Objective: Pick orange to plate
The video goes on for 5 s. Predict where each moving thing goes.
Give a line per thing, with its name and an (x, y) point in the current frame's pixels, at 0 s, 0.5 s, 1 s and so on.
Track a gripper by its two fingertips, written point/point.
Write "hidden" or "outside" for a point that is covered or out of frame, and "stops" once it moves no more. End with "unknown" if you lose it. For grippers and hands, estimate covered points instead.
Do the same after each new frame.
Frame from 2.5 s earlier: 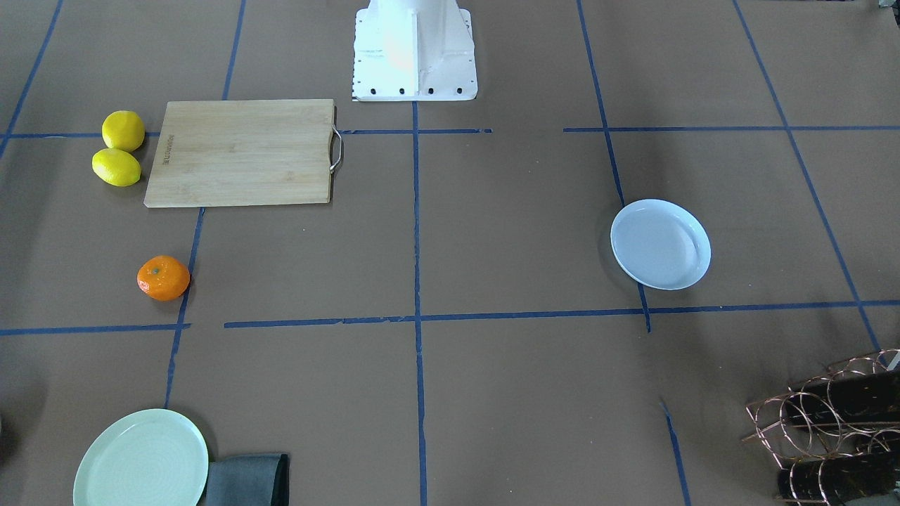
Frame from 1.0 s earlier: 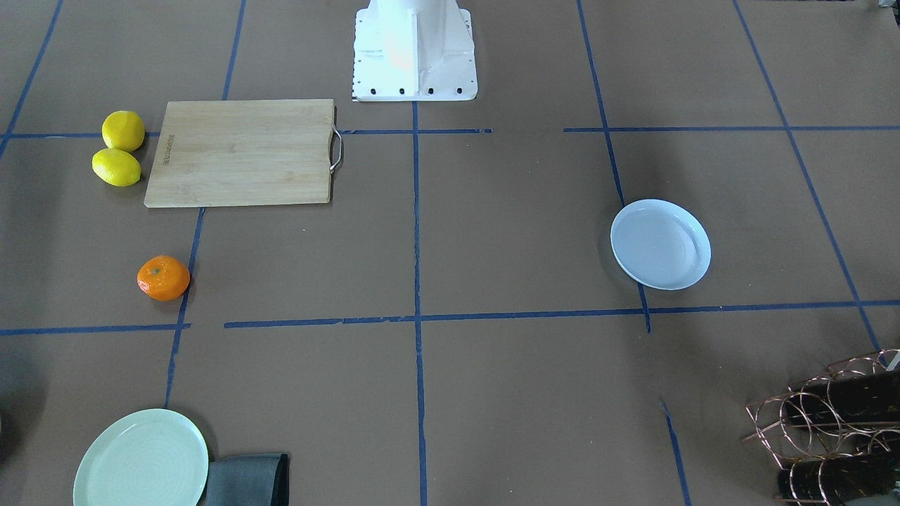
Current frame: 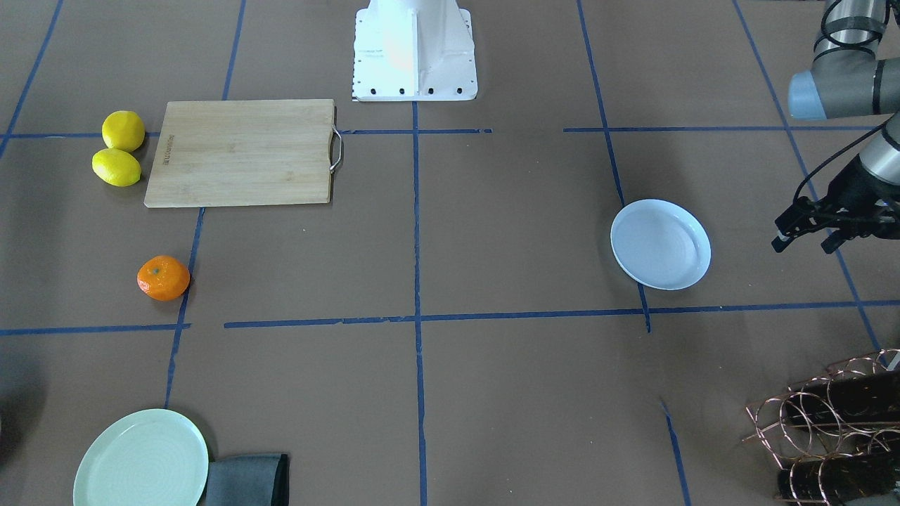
pale blue plate: (660, 245) (660, 245) (660, 245) (660, 245) (659, 244) (659, 241) (658, 238) (644, 248) (616, 270) (548, 268) (467, 259)
robot's left gripper: (819, 252)/(772, 250) (760, 251)/(717, 252) (732, 246)/(690, 249) (722, 246)/(685, 249) (713, 249)/(691, 251) (707, 250)/(694, 251) (701, 242)/(700, 242) (722, 228)/(720, 228) (684, 259)/(682, 259) (566, 256)/(564, 257) (494, 240)/(493, 241)

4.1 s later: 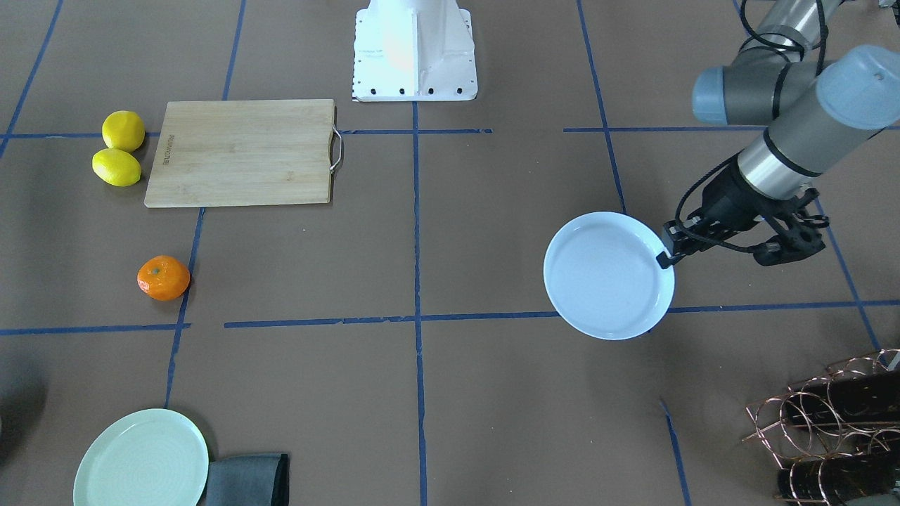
pale blue plate: (609, 275) (528, 266) (447, 256) (420, 250) stops
orange: (163, 278) (163, 278) (163, 278) (163, 278) (163, 278) (163, 278) (163, 278) (163, 278) (163, 278) (163, 278) (194, 269)
robot's left gripper: (661, 264)/(659, 264) (540, 252)/(539, 252) (483, 238)/(482, 238) (466, 233)/(464, 233) (503, 240)/(467, 245) (579, 242)/(528, 244) (639, 242)/(585, 241) (652, 243)/(598, 242) (654, 243)/(600, 242) (659, 239)/(605, 239) (669, 241)/(614, 241)
robot's right gripper: outside outside outside outside (42, 233)/outside (115, 246)/(56, 249) (165, 260)/(108, 266) (184, 263)/(127, 269) (187, 271)/(132, 277) (190, 281)/(138, 286) (191, 277)/(148, 282)

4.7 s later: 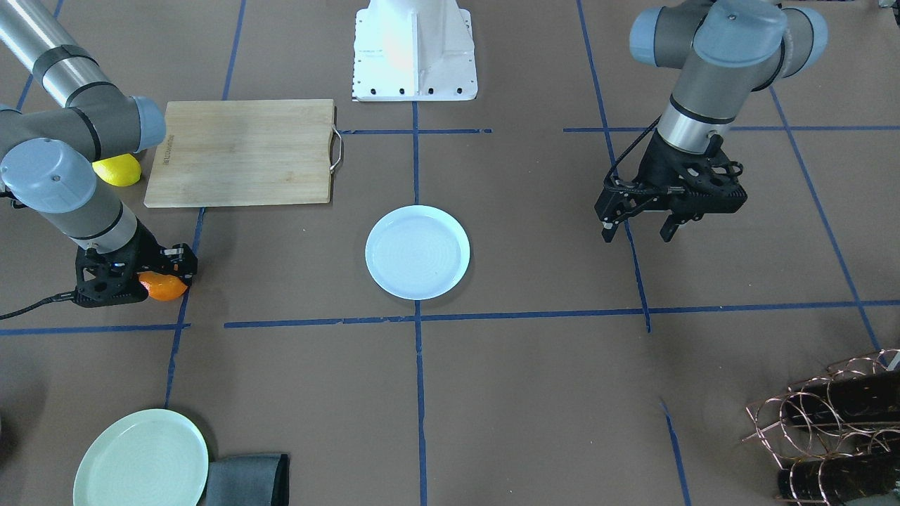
orange: (163, 278) (217, 262) (270, 245) (323, 229) (371, 236) (419, 242) stops
robot's left gripper: (661, 239)/(607, 239) (686, 243)/(630, 241) (780, 243)/(719, 234) (855, 235)/(790, 226) (879, 230)/(813, 223) (888, 221)/(822, 214) (890, 216)/(826, 209) outside/(850, 207) outside/(884, 195) outside outside
robot's right gripper: (187, 282)/(145, 287) (203, 266)/(160, 272) (277, 242)/(233, 248) (375, 231)/(333, 235) (420, 245)/(381, 248) (439, 244)/(398, 247) (449, 243)/(400, 247) (394, 233)/(338, 239) (214, 217)/(147, 230) (18, 230)/outside outside

